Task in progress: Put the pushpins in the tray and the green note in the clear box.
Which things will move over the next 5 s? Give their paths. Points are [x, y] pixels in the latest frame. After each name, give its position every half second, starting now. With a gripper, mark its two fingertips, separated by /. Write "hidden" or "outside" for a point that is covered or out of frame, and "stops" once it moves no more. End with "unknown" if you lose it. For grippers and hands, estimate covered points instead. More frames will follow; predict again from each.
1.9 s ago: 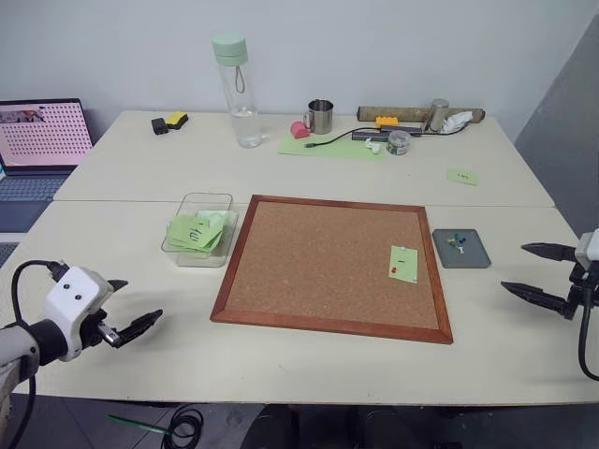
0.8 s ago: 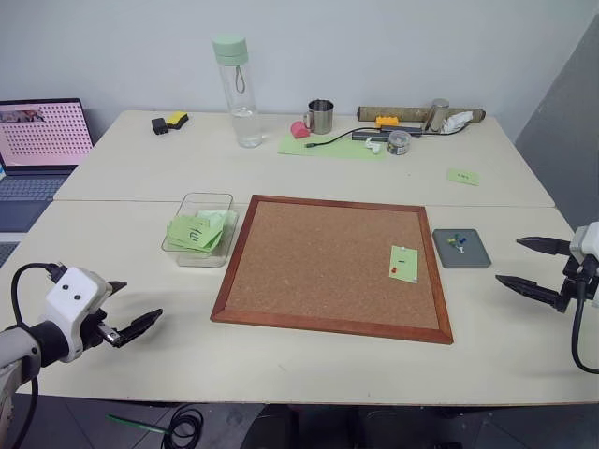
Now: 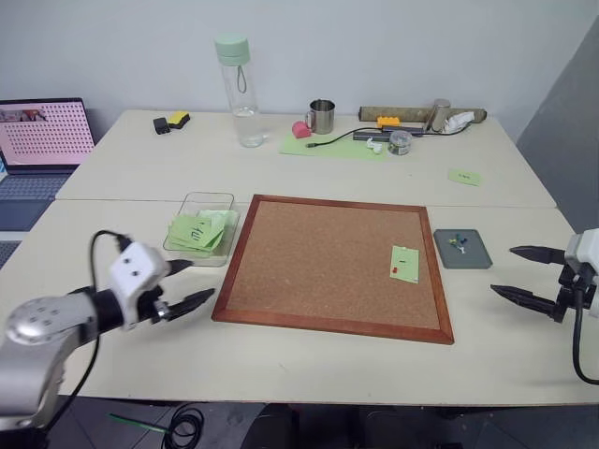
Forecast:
yellow pushpin: [403, 248] [403, 248] [403, 248] [403, 248] [401, 247] [409, 237] [441, 233] [449, 239] stops
left gripper: [215, 290]/[194, 263] [317, 267]/[312, 260] [344, 264]/[342, 261] stops
right gripper: [490, 286]/[509, 250] [436, 271]/[455, 237] [399, 259]/[417, 230] [390, 253]/[401, 235] [395, 249]/[397, 243] [405, 237]/[406, 235] [438, 233]/[439, 230] [447, 250]/[463, 236] [419, 277]/[433, 255] [410, 281]/[419, 266] [408, 279]/[411, 274]

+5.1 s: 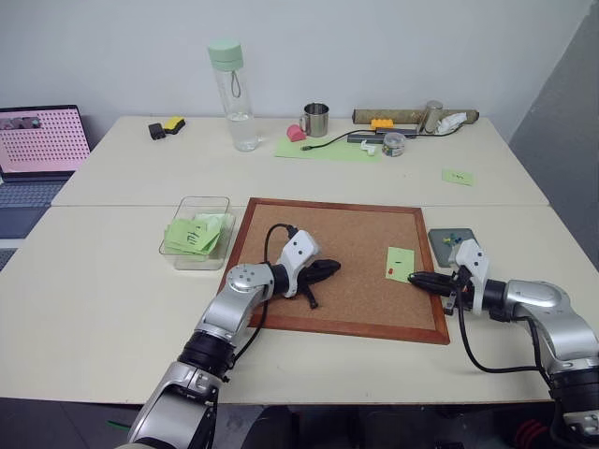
green note: [401, 265] [401, 265] [401, 265] [401, 265] [401, 265] [401, 265] [401, 247] [391, 232] [376, 232] [371, 235] [364, 239]
clear pushpin: [411, 279] [441, 251] [451, 246] hidden hidden hidden hidden hidden hidden hidden hidden
red pushpin: [390, 271] [390, 271] [390, 271] [390, 271] [390, 271] [390, 271] [390, 254] [381, 248] [369, 253] [364, 257] [363, 250]
left gripper: [341, 266]/[339, 263] [341, 267]/[339, 264] [341, 268]/[339, 264] [341, 268]/[339, 264] [341, 268]/[339, 265] [341, 268]/[339, 265] [341, 265]/[338, 260] [357, 240]/[343, 235] [382, 228]/[371, 227] [381, 228]/[376, 228] [372, 231]/[369, 230]
right gripper: [408, 279]/[409, 276] [437, 251]/[439, 249] [448, 249]/[460, 240] [398, 276]/[409, 257] [382, 274]/[393, 257] [385, 271]/[386, 269] [385, 254]/[387, 252] [375, 249]/[377, 246] [363, 256]/[364, 252] [358, 260]/[359, 256] [358, 252]/[359, 248]

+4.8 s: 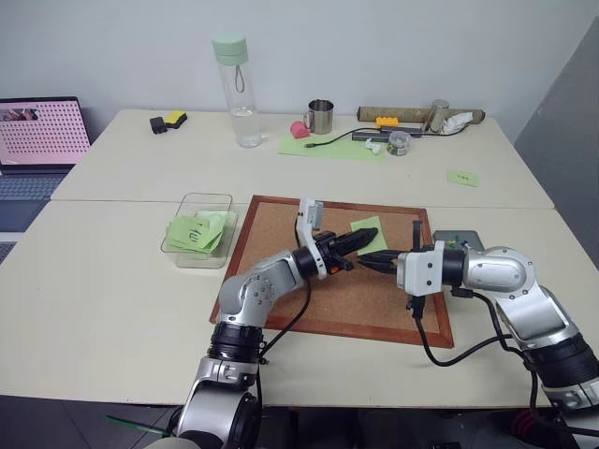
green note: [370, 238] [356, 242] [351, 234] [348, 231] [344, 230] [340, 230] [336, 230] [297, 217] [230, 202] [214, 218] [200, 227]
red pushpin: [362, 259] [365, 236] [462, 237] [463, 243] [462, 248] [461, 252] [460, 256] hidden hidden hidden hidden
left gripper: [378, 230]/[374, 229] [363, 233]/[360, 231] [361, 223]/[358, 223] [358, 221]/[355, 221] [354, 220]/[351, 220] [350, 220]/[347, 219] [346, 220]/[343, 219] [307, 207]/[305, 206] [236, 189]/[231, 188] [215, 188]/[200, 186] [201, 201]/[173, 190]
right gripper: [357, 262]/[358, 257] [361, 238]/[362, 234] [459, 237]/[460, 234] [453, 244]/[472, 231] [452, 247]/[480, 228] [455, 246]/[484, 225] [457, 245]/[488, 223] [438, 246]/[461, 210] [409, 242]/[423, 196] [395, 243]/[405, 195] [396, 245]/[405, 197]

